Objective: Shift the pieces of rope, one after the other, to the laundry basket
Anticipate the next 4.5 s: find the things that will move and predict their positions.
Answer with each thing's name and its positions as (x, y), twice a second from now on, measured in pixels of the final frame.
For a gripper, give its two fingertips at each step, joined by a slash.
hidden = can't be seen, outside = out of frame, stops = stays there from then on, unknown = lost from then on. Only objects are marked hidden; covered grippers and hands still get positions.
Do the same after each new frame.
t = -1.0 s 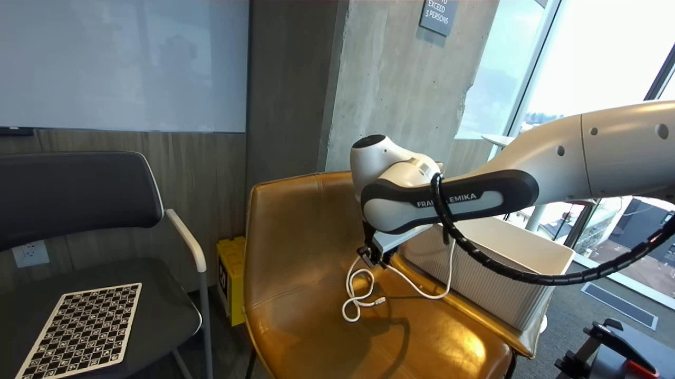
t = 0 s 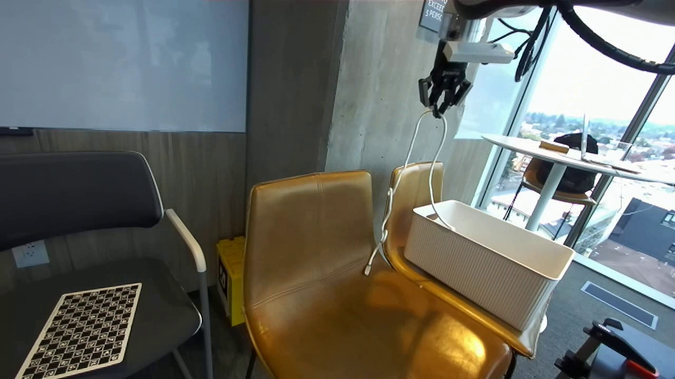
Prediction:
white rope: (411, 187) (462, 153) (498, 119) (498, 123) (488, 151) hidden hidden hidden hidden hidden
gripper: (438, 119)/(435, 119) (502, 69)/(498, 68) (531, 32)/(528, 31) (533, 22)/(530, 21) (520, 58)/(516, 57) (510, 128)/(506, 128) (506, 153)/(496, 153) (506, 162)/(479, 160) (525, 191)/(492, 198) (527, 183)/(494, 193)

